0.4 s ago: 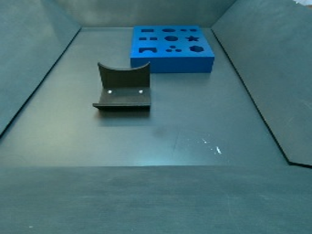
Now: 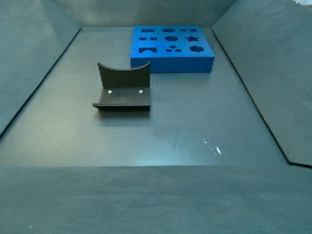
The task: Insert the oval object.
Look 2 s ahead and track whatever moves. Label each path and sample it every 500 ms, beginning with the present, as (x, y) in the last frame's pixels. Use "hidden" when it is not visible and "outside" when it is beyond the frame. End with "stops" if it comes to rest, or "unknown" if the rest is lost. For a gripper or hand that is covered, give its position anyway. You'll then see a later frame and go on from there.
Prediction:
light blue oval peg: hidden (167, 6) (167, 11) (168, 17) (169, 20)

